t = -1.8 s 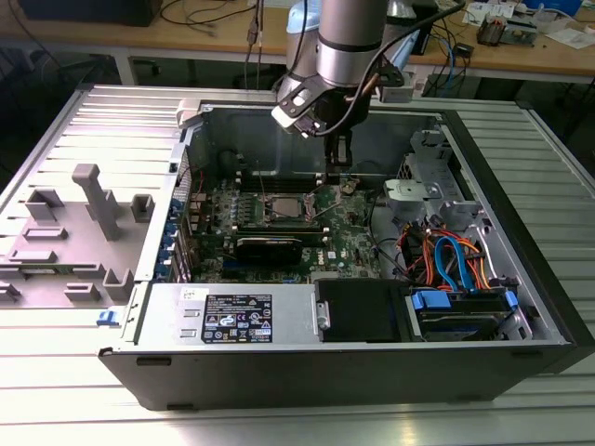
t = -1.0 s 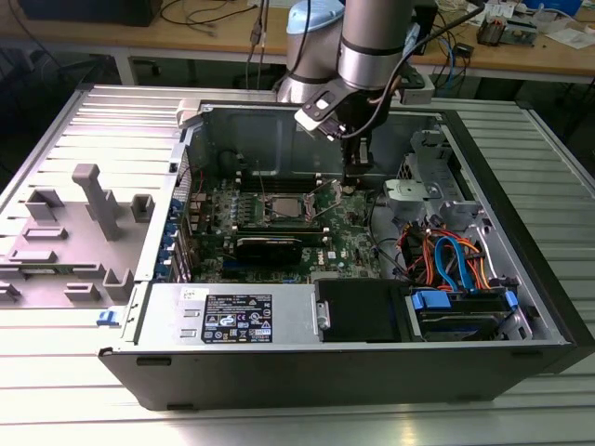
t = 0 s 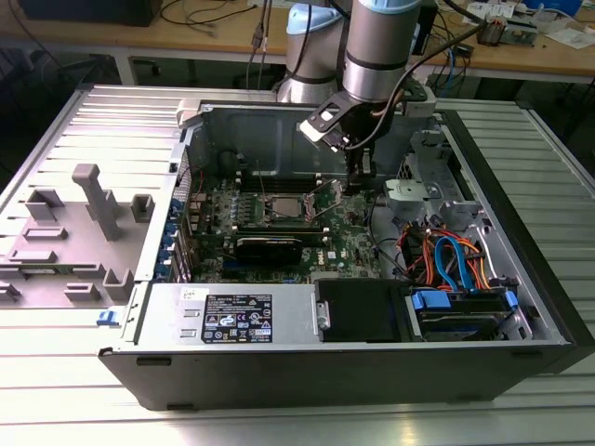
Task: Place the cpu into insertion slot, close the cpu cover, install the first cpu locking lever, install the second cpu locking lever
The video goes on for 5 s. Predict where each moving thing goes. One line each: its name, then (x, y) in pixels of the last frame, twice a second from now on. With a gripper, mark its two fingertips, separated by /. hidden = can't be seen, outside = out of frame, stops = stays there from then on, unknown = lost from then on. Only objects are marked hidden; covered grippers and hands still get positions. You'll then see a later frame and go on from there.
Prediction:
gripper: (351, 191)/(351, 191) (351, 192)/(351, 191) (351, 192)/(351, 191) (350, 192)/(350, 192) (347, 195)/(347, 195) (344, 195)/(344, 195) (339, 193)/(339, 192) (333, 192)/(333, 192) (328, 192)/(328, 191) stops

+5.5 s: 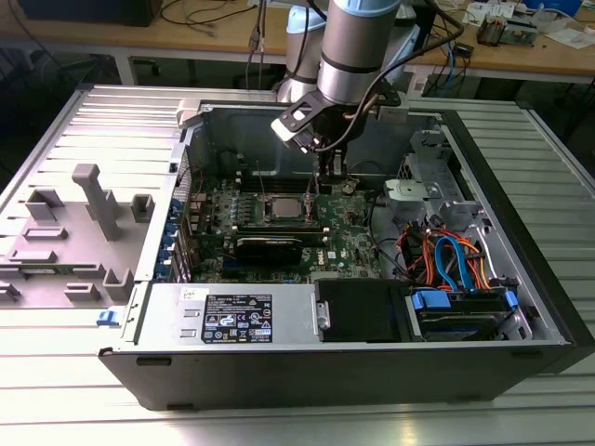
metal CPU socket cover: (312, 195) (311, 195) (307, 197) (299, 200) (292, 204) (287, 206) stops
gripper: (323, 192)/(323, 191) (320, 192)/(320, 191) (318, 192)/(318, 191) (316, 192)/(316, 191) (315, 192)/(315, 191) (314, 192)/(314, 191) (307, 192)/(307, 192) (301, 192)/(301, 192) (298, 192)/(298, 192) stops

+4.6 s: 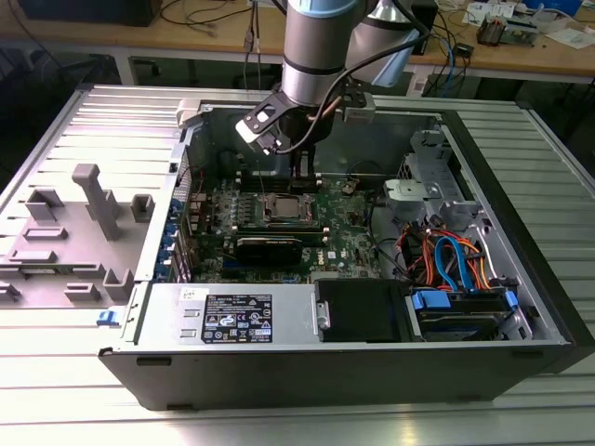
gripper: (296, 193)/(296, 193) (296, 193)/(296, 193) (295, 193)/(295, 193) (292, 193)/(292, 193) (286, 195)/(286, 195) (280, 197)/(280, 197) (276, 201)/(276, 201) (275, 206)/(275, 206) (275, 207)/(275, 207) (275, 204)/(275, 204) (281, 204)/(281, 204)

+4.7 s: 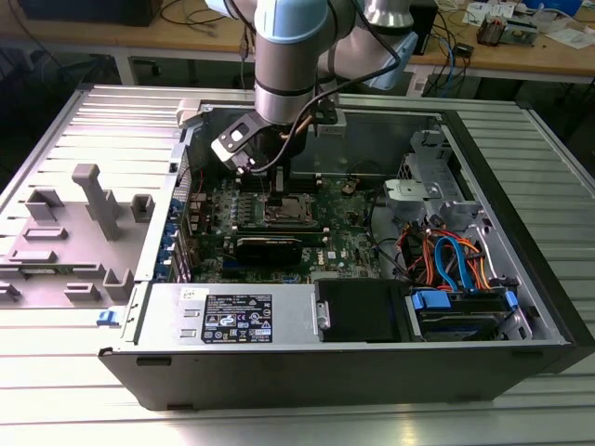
gripper: (275, 204)/(275, 204) (284, 204)/(284, 204) (288, 204)/(288, 204) (288, 204)/(288, 204) (288, 204)/(288, 204) (289, 204)/(288, 204) (289, 200)/(289, 200) stops

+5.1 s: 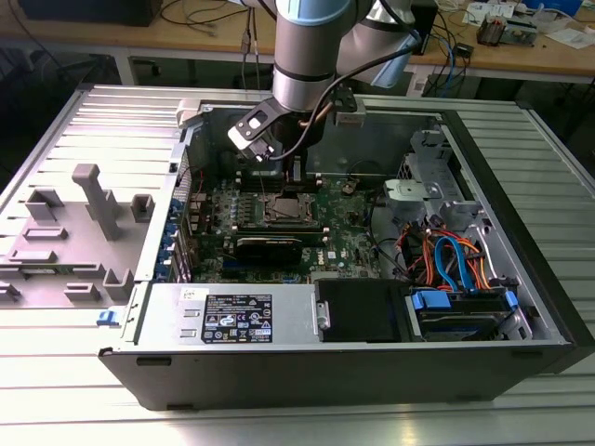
gripper: (289, 196)/(289, 196) (289, 196)/(289, 195) (289, 189)/(289, 189) (289, 189)/(289, 188) (289, 189)/(289, 189) (289, 189)/(289, 189) (289, 189)/(289, 189) (289, 189)/(289, 189) (288, 189)/(288, 189) (286, 185)/(286, 185) (285, 179)/(285, 179)

